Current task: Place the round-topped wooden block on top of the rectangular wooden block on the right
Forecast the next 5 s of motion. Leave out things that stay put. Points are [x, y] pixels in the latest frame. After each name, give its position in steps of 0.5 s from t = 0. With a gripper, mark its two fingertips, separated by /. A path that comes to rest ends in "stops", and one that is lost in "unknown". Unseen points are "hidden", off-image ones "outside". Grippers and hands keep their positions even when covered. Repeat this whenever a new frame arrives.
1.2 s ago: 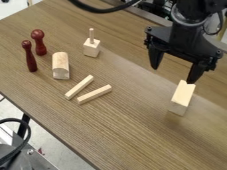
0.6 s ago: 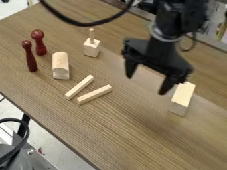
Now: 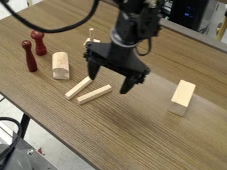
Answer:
round-topped wooden block: [61, 66] [61, 66] [61, 66] [61, 66] [61, 66] [61, 66] [61, 66] [92, 62] [143, 61] [173, 66] [185, 77]
black robot gripper: [92, 79]/[123, 93] [71, 78]/[103, 88] [57, 73]/[88, 81] [51, 69]/[81, 76] [49, 67]/[78, 73] [48, 66]/[75, 71] [49, 70]/[70, 73] [82, 64]/[102, 70] [132, 61]/[153, 70] [160, 67]/[182, 76] [172, 78]/[193, 88]

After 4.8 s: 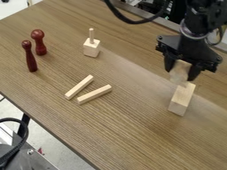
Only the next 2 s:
round-topped wooden block: [181, 71] [188, 84] [185, 86] [184, 87] [185, 89]
black robot gripper: [168, 71]/[190, 81] [176, 84]/[197, 95] [173, 86]/[195, 96] [172, 88]/[194, 98] [173, 89]/[195, 99]

